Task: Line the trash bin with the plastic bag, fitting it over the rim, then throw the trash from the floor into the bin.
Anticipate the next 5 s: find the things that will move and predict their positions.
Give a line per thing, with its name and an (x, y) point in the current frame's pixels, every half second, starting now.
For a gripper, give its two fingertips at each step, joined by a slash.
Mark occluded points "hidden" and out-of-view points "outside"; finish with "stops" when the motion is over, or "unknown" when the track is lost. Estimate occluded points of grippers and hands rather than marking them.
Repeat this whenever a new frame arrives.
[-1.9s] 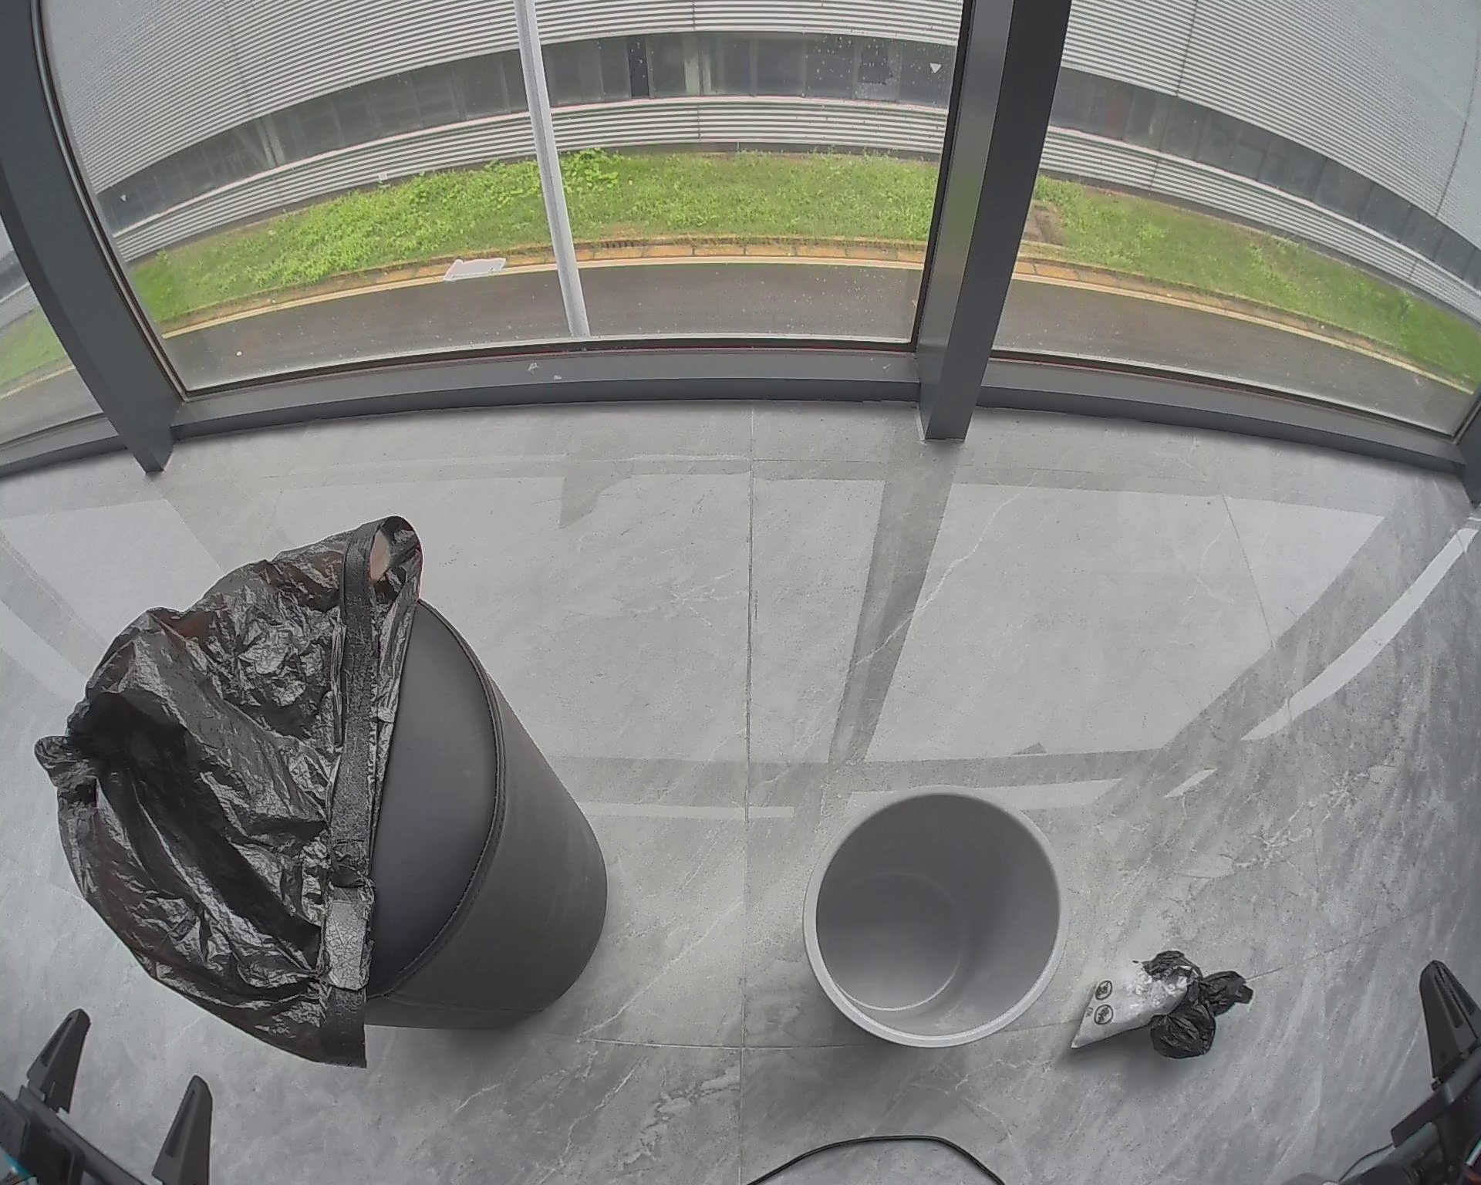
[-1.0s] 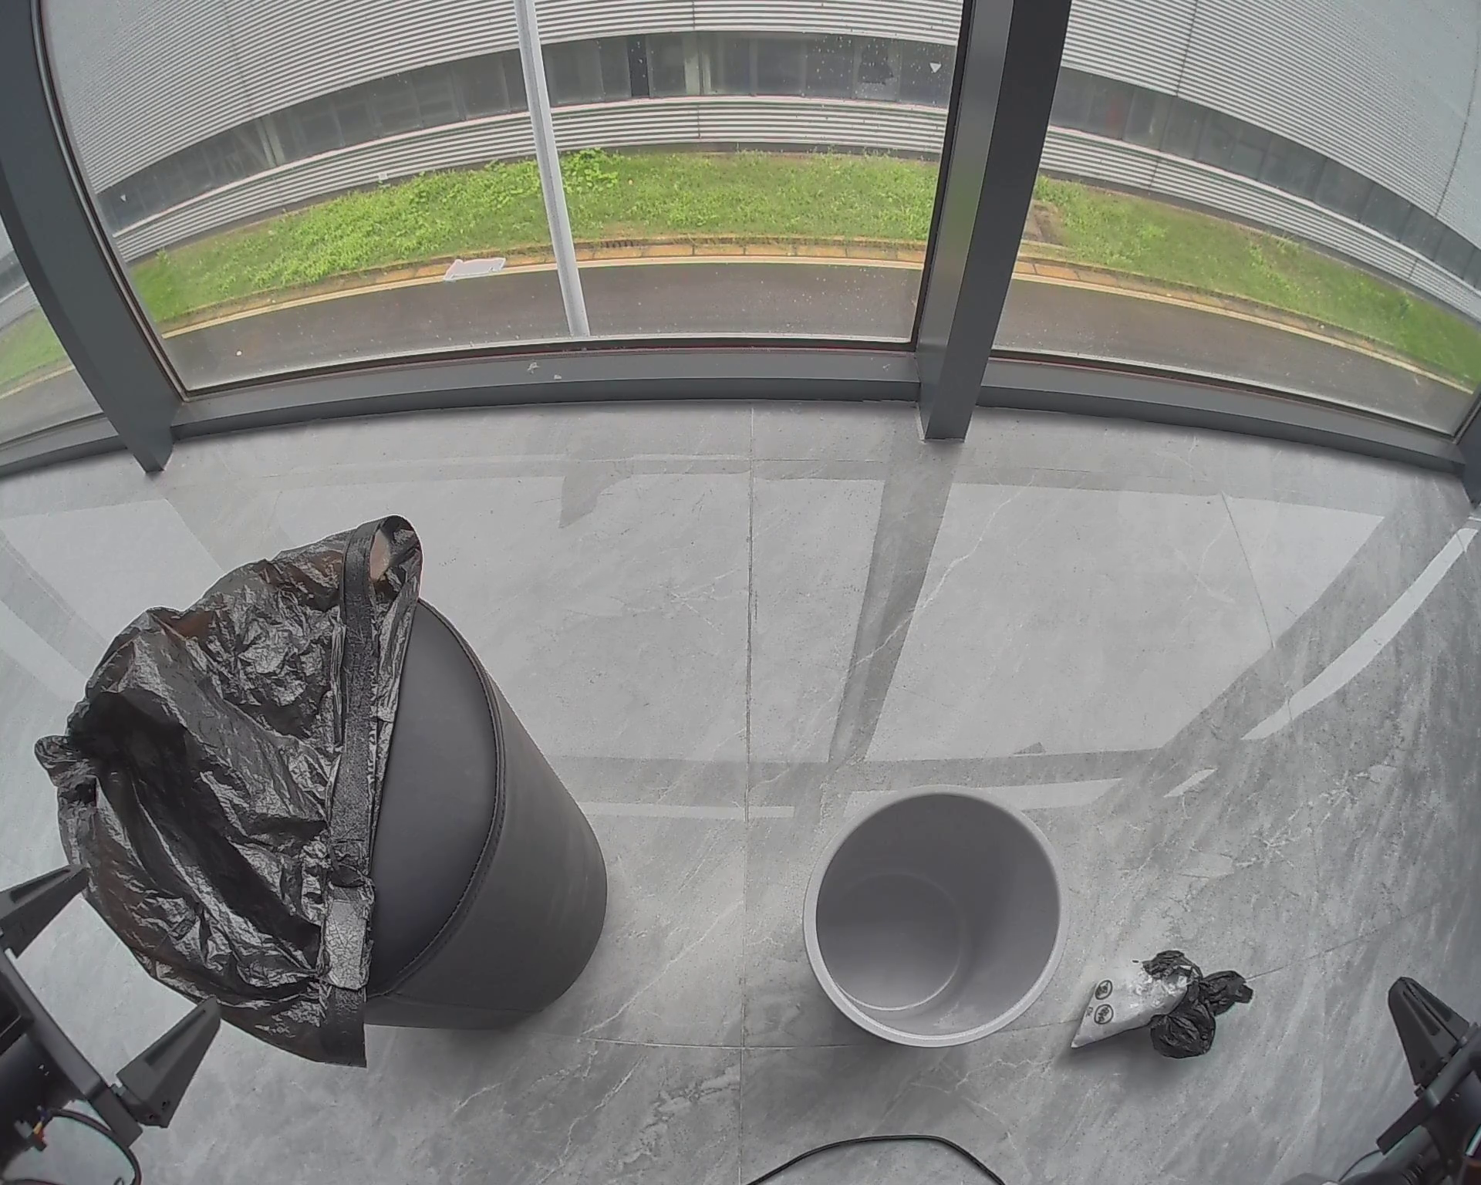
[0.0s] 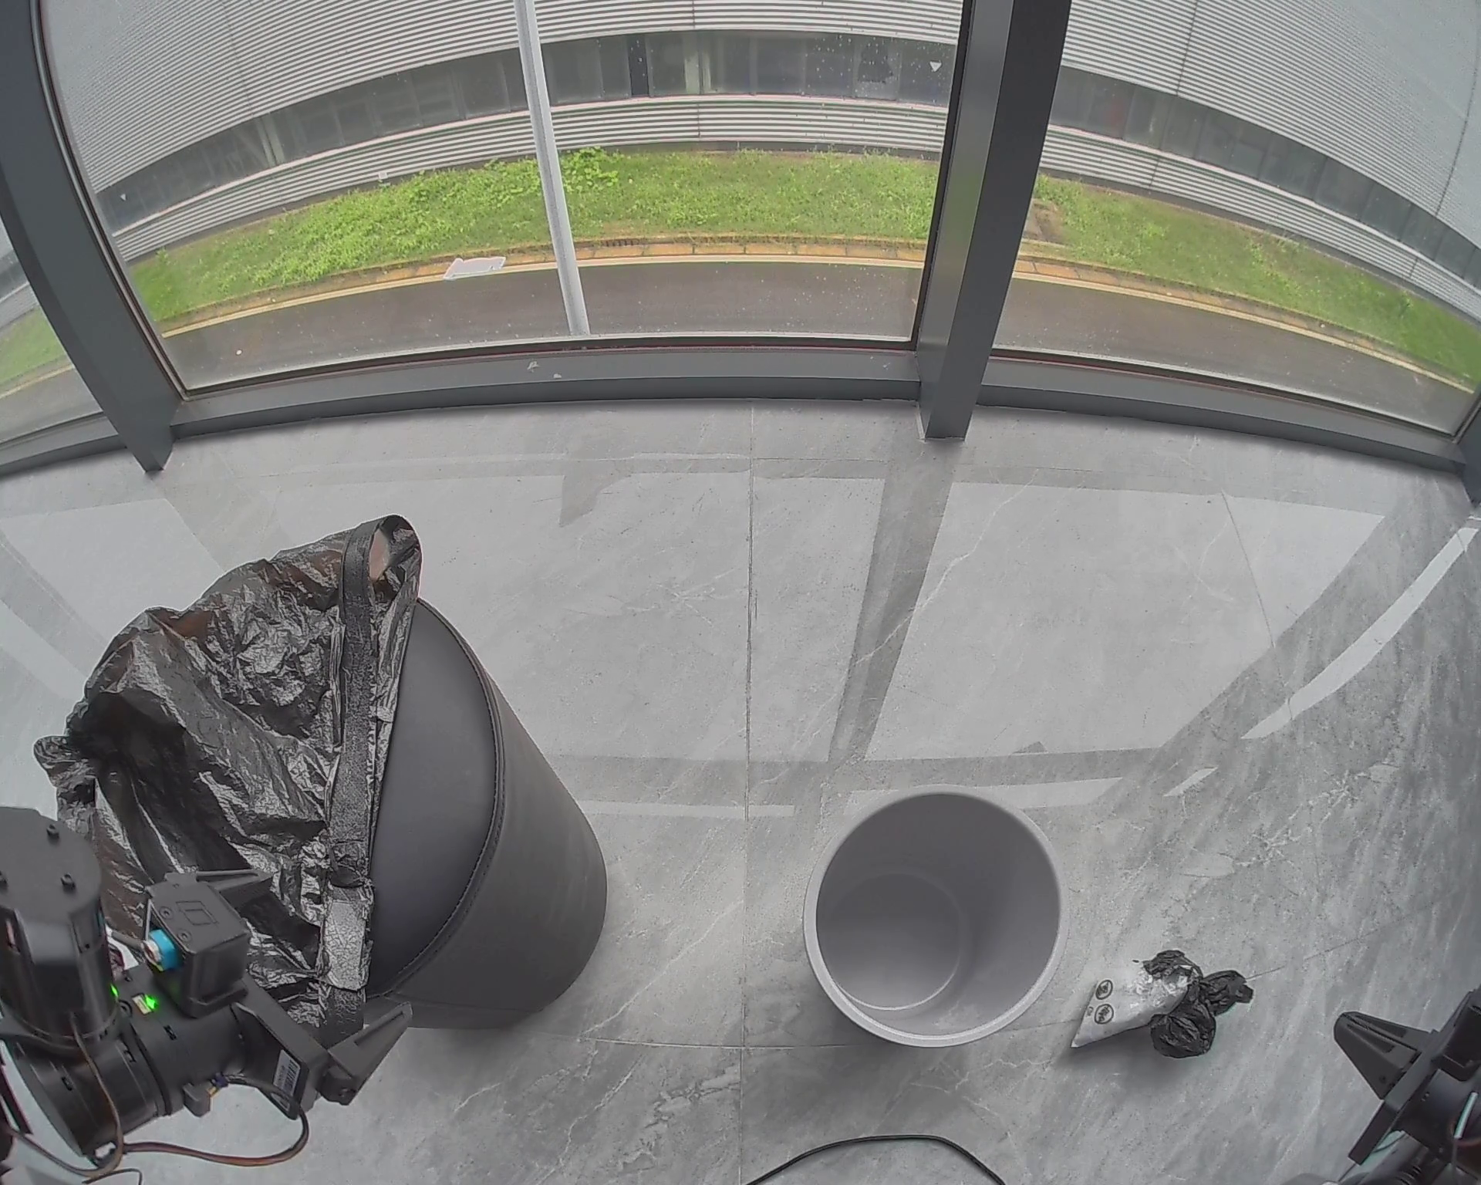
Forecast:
black plastic bag: (236, 792) (236, 792) (236, 792) (236, 792) (236, 792) (238, 786) (235, 748) (283, 644) (329, 568) (359, 510) (389, 450)
robot's left gripper: (276, 884)/(405, 1008) (273, 921)/(411, 1025) (276, 956)/(410, 1054) (265, 943)/(397, 1031) (270, 936)/(401, 1020) (341, 980)/(348, 985) (324, 926)/(331, 930) (251, 738)/(259, 743) (183, 508)/(191, 512) (192, 363)/(200, 366) (235, 241)/(243, 243)
robot's right gripper: (1348, 1016)/(1351, 1014) (1345, 1019)/(1348, 1016) (1344, 1019)/(1347, 1017) (1344, 1019)/(1347, 1017) (1344, 1020)/(1347, 1017) (1345, 1019)/(1348, 1016) (1352, 1014)/(1354, 1011) (1334, 1029)/(1354, 1010) (1421, 883)/(1479, 777) (1168, 596)/(1248, 503) (599, 641)/(740, 530)

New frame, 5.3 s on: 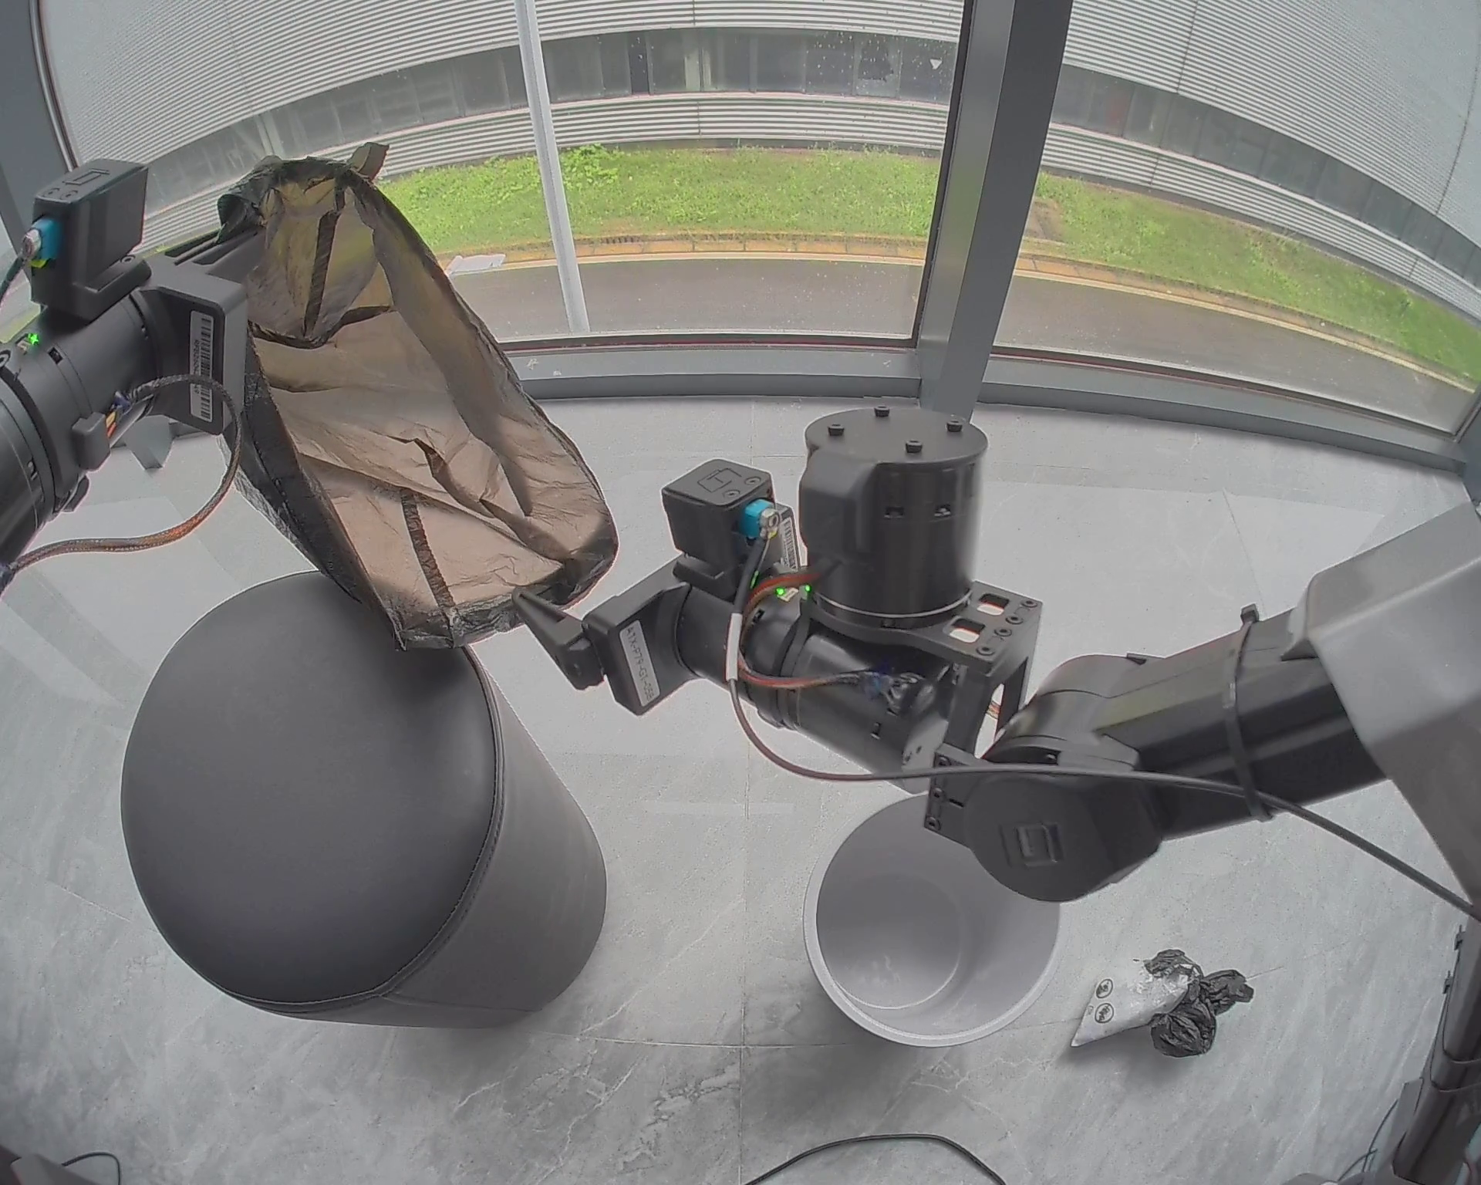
black plastic bag: (407, 417) (416, 410) (419, 386) (461, 429) (555, 542) (888, 830) (940, 914) (933, 917) (938, 865) (942, 834) (948, 869)
robot's left gripper: (251, 227)/(259, 229) (268, 214)/(276, 216) (273, 156)/(281, 157) (282, 151)/(290, 152) (396, 251)/(405, 250) (684, 720)/(693, 723) (795, 782)/(802, 785) (727, 811)/(734, 814) (776, 754)/(782, 757) (778, 743)/(784, 745) (786, 853)/(792, 856)
robot's right gripper: (527, 572)/(672, 488) (540, 529)/(680, 460) (531, 530)/(663, 464) (607, 483)/(612, 480) (742, 703)/(747, 699) (1089, 897)/(1092, 891) (1130, 950)/(1133, 945) (1048, 941)/(1052, 937) (1116, 852)/(1119, 849) (1052, 758)/(1056, 755) (1083, 957)/(1087, 954)

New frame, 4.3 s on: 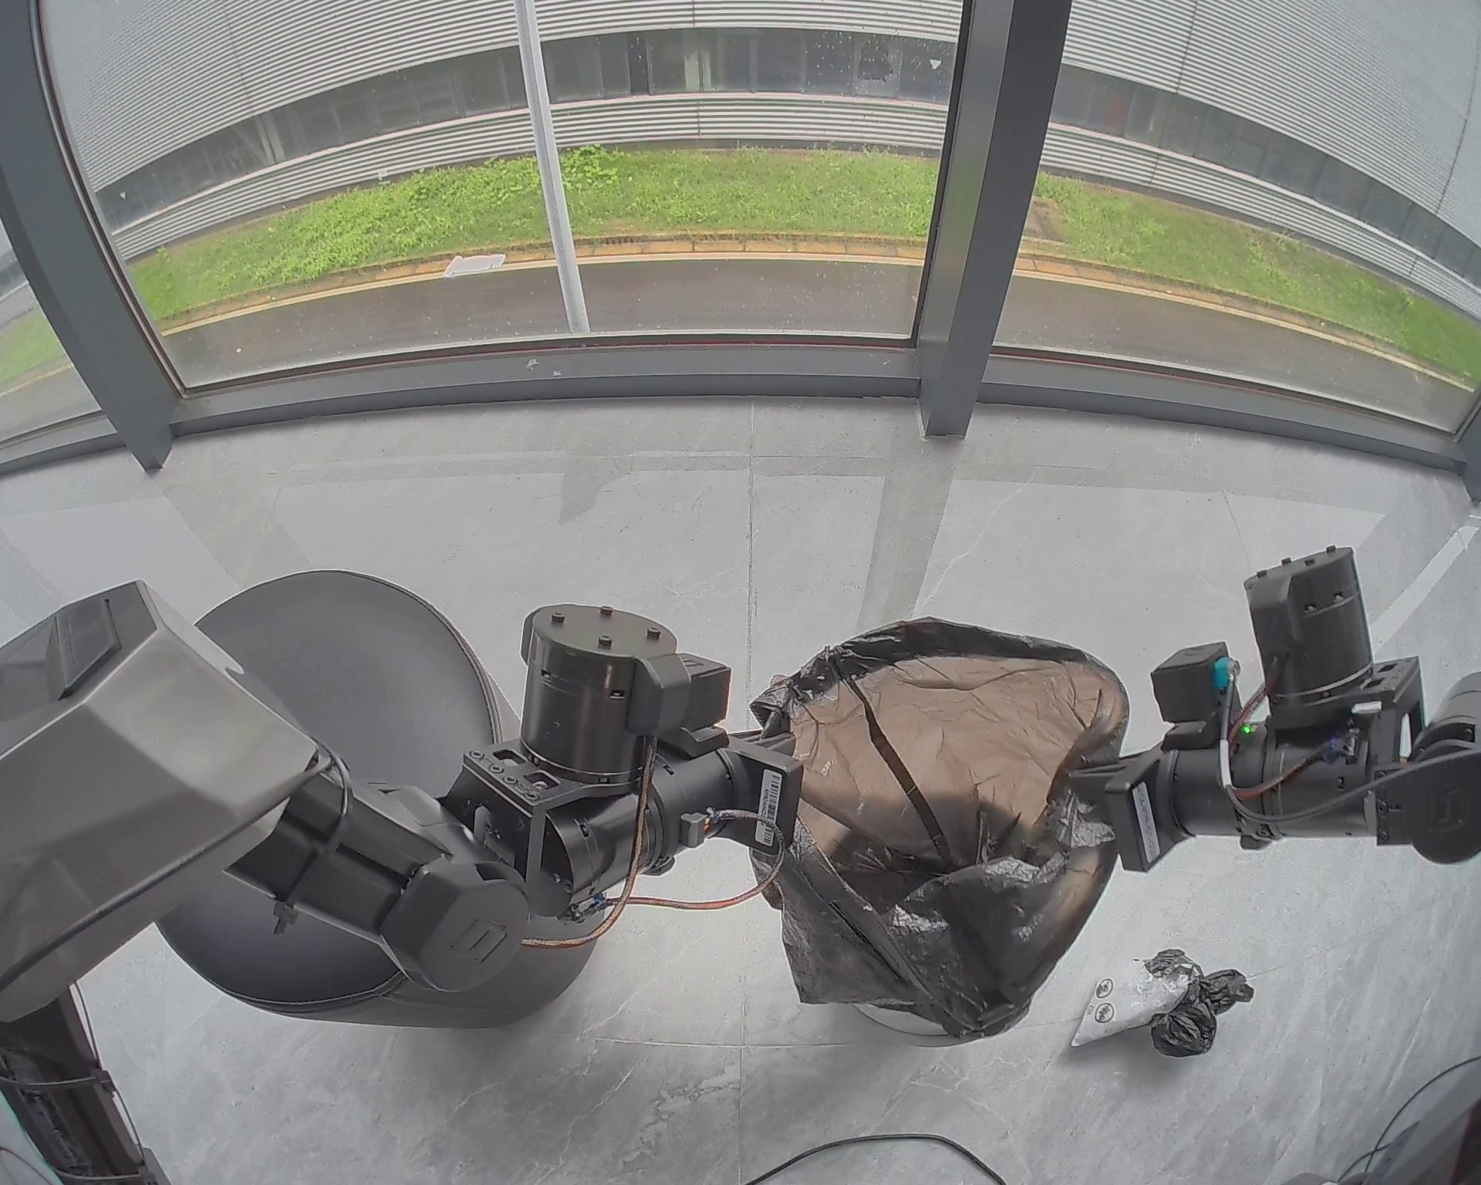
black plastic bag: (940, 819) (946, 855) (952, 891) (953, 918) (946, 934) (950, 920) (958, 911) (958, 912) (950, 918) (937, 904) (935, 916)
robot's left gripper: (786, 735)/(793, 737) (766, 801)/(772, 804) (819, 880)/(825, 883) (836, 840)/(841, 843) (804, 900)/(809, 903) (823, 856)/(828, 858) (837, 858)/(842, 860) (839, 856)/(844, 858) (797, 879)/(802, 881) (783, 837)/(788, 839) (780, 880)/(786, 882)
robot's right gripper: (1079, 771)/(1083, 768) (1046, 885)/(1049, 882) (1110, 970)/(1113, 966) (1071, 872)/(1074, 869) (1088, 938)/(1091, 935) (1083, 919)/(1086, 917) (1101, 912)/(1115, 900) (1083, 929)/(1154, 867) (1081, 939)/(1151, 869) (1081, 930)/(1152, 864) (1096, 930)/(1163, 866)

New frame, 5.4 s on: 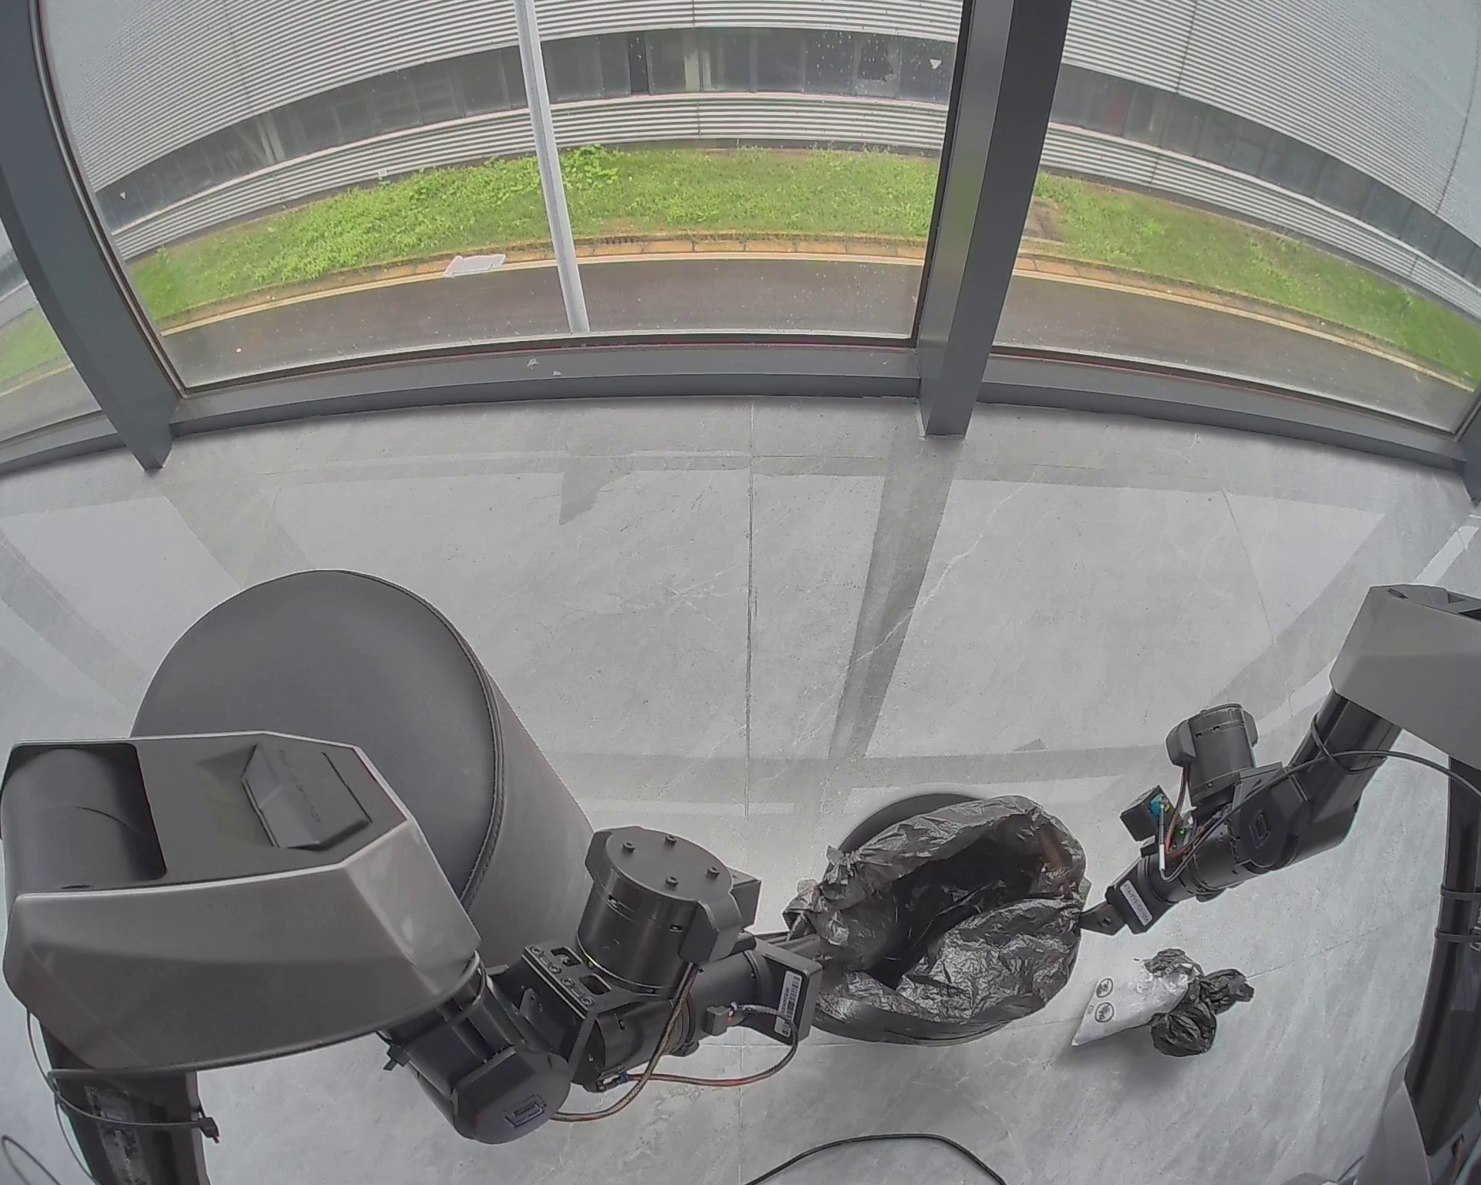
black plastic bag: (944, 921) (941, 922) (938, 923) (935, 923) (931, 923) (934, 916) (933, 914) (916, 910) stops
robot's left gripper: (811, 935)/(817, 937) (815, 978)/(820, 981) (802, 922)/(807, 925) (748, 902)/(854, 945) (744, 837)/(852, 870) (745, 820)/(853, 851) (733, 832)/(839, 865) (679, 783)/(781, 806) (711, 780)/(813, 802) (671, 643)/(789, 649) (406, 262)/(519, 161)
robot's right gripper: (1083, 911)/(1150, 849) (1092, 943)/(1158, 879) (1089, 866)/(1157, 801) (1036, 815)/(1105, 746) (965, 804)/(1034, 734) (1010, 753)/(1080, 689) (999, 768)/(1069, 701) (1010, 780)/(1080, 713) (1016, 788)/(1086, 720) (1104, 826)/(1175, 762) (1195, 864)/(1265, 798)

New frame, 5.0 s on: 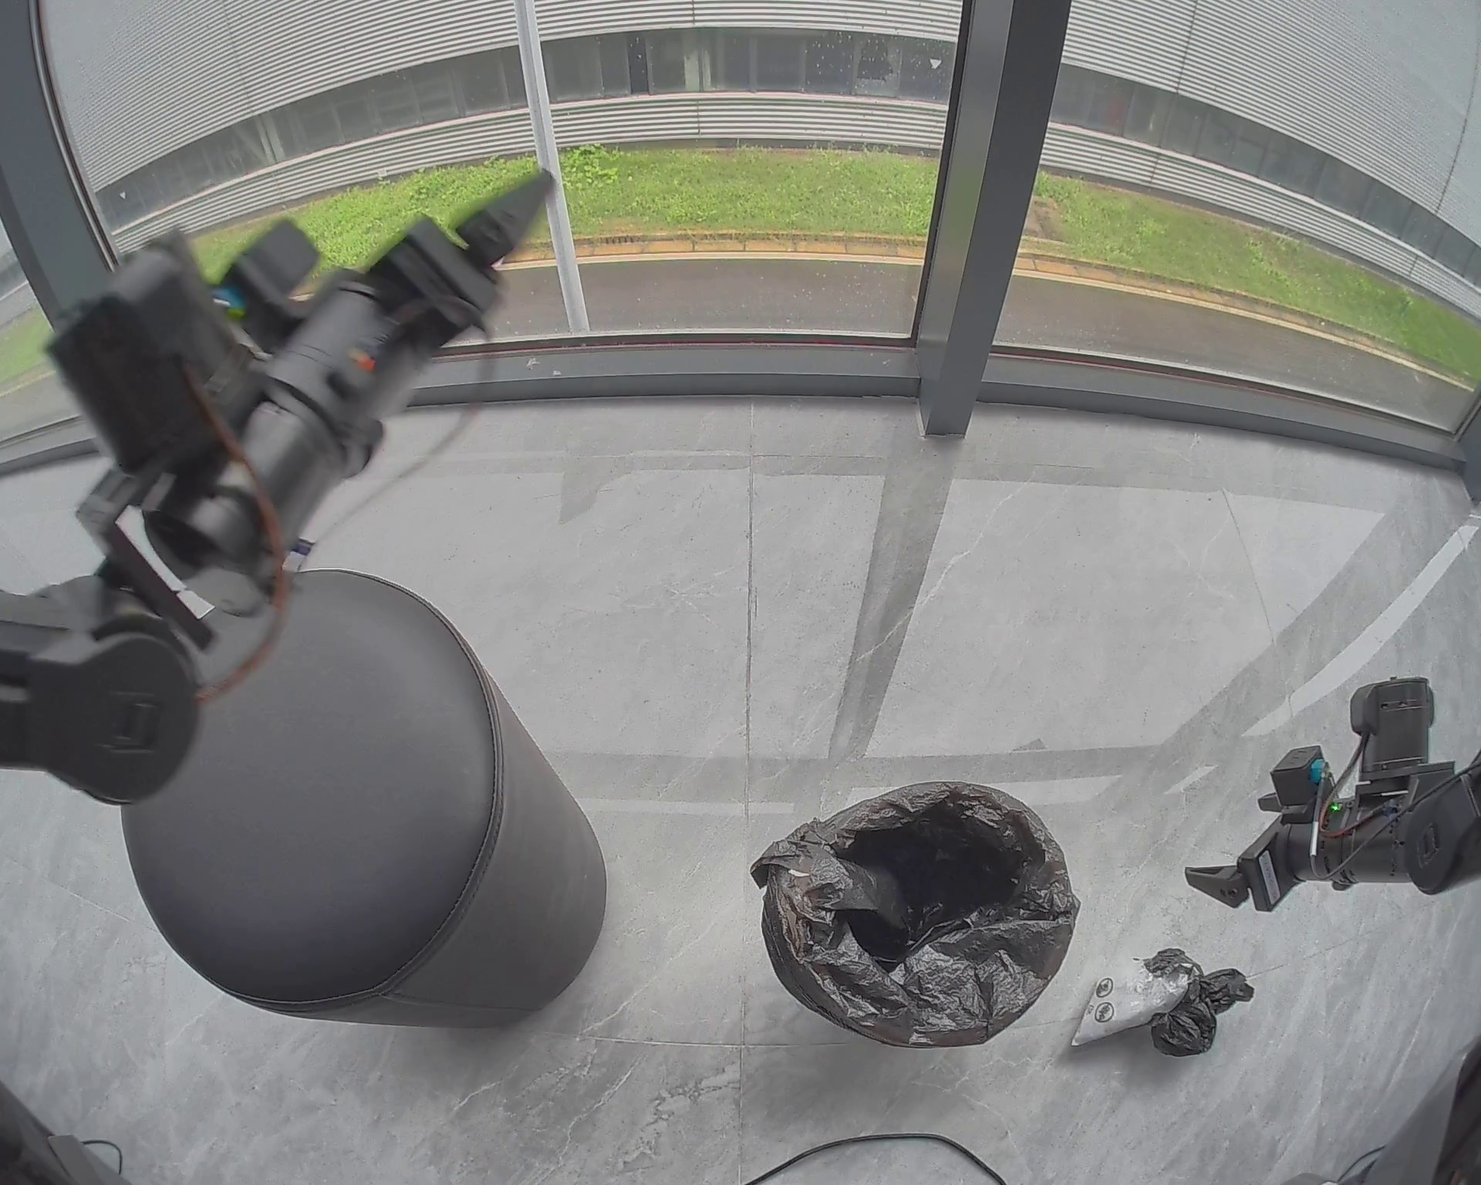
black plastic bag: (919, 912) (914, 861) (904, 787) (902, 778) stops
robot's left gripper: (406, 262)/(519, 161) (103, 379)/(101, 208) (141, 541)/(121, 379) (310, 770)/(334, 686) (545, 846)/(632, 844) (760, 811)/(869, 789) (789, 805)/(893, 777) (863, 796)/(870, 794) (838, 824)/(842, 823) (818, 837)/(822, 835) (802, 844)/(806, 843)
robot's right gripper: (1195, 864)/(1265, 798) (1234, 905)/(1311, 822) (1231, 846)/(1307, 766) (1132, 784)/(1197, 721) (1010, 744)/(1078, 677) (1090, 704)/(1162, 646) (1147, 711)/(1219, 657) (1149, 734)/(1222, 678) (1163, 743)/(1234, 687) stops

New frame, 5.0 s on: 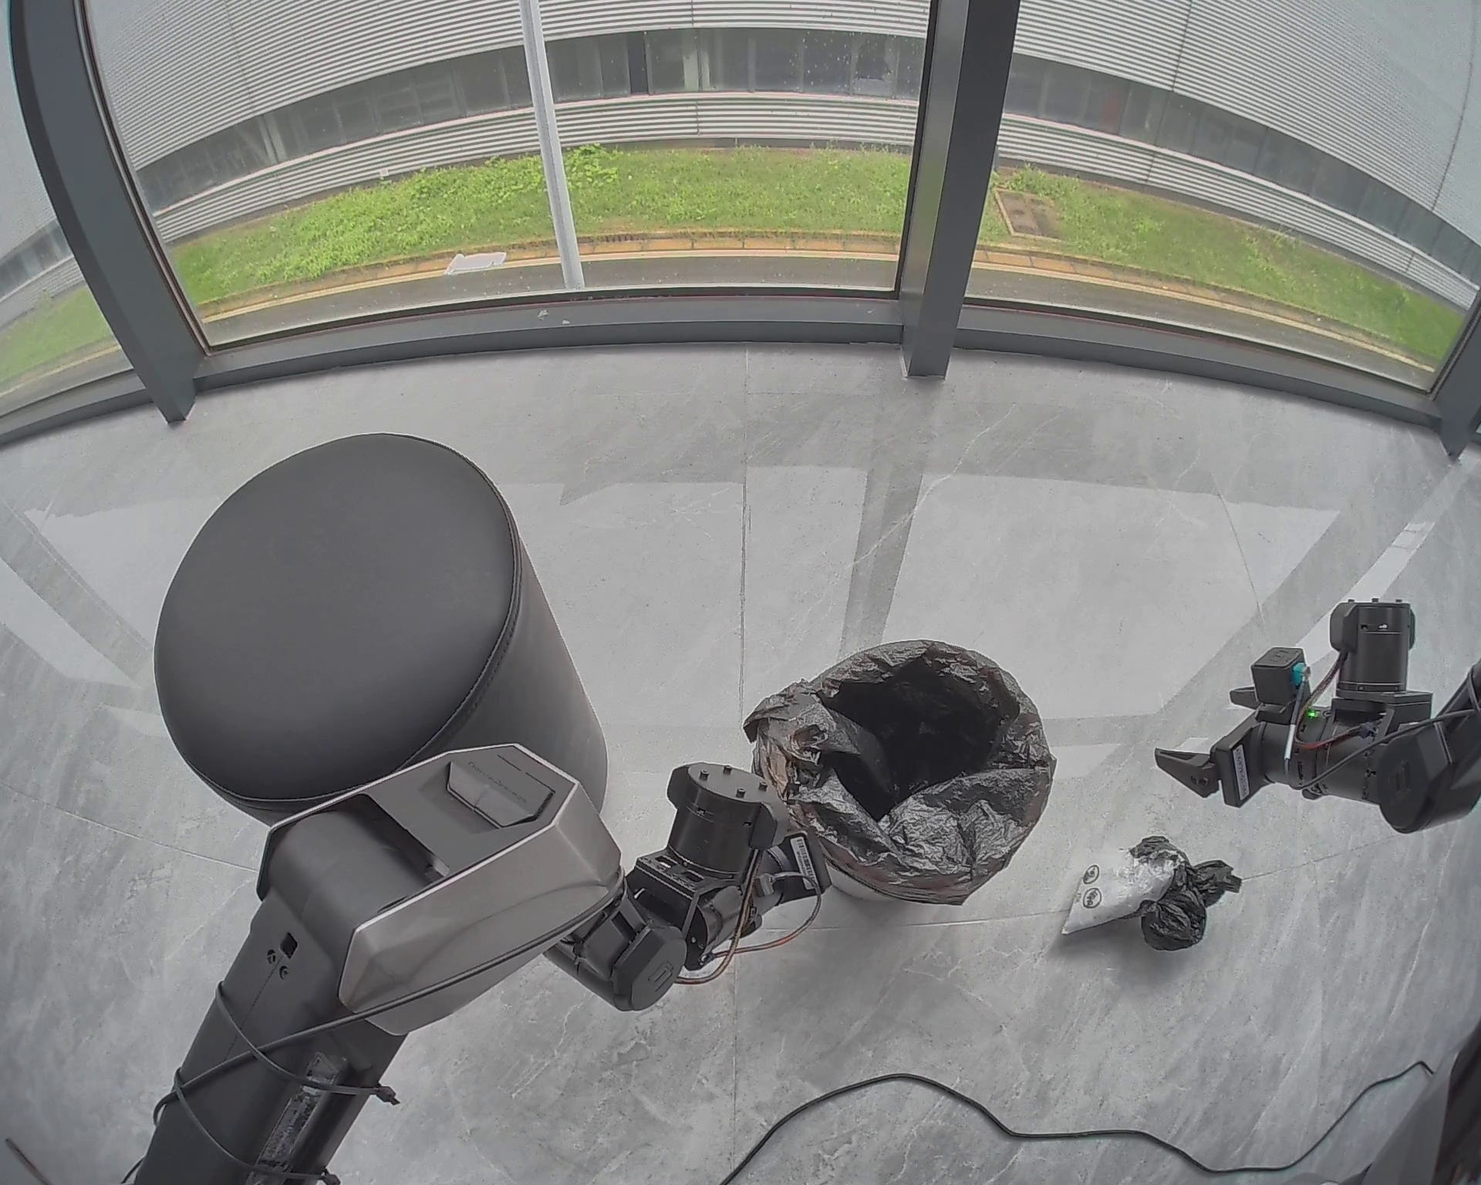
black plastic bag: (903, 771) (903, 771) (903, 771) (908, 771) (914, 769) (914, 767) (912, 767) (904, 740) (892, 692) (867, 689) (855, 697)
robot's left gripper: (802, 844)/(806, 843) (775, 845)/(779, 844) (793, 820)/(797, 818) (804, 810)/(809, 808) (804, 814)/(808, 812) (841, 817)/(846, 815) (898, 776)/(903, 772) (888, 700)/(892, 695) (815, 668)/(818, 664) (794, 667)/(797, 662) (780, 665)/(784, 660)
robot's right gripper: (1167, 747)/(1239, 692) (1160, 754)/(1230, 699) (1161, 751)/(1232, 694) (1166, 752)/(1236, 696) (1171, 761)/(1240, 706) (1179, 786)/(1246, 738) (1162, 775)/(1222, 737) (1155, 793)/(1210, 749) (1152, 803)/(1205, 752) (1157, 800)/(1206, 737) (1138, 784)/(1185, 721)

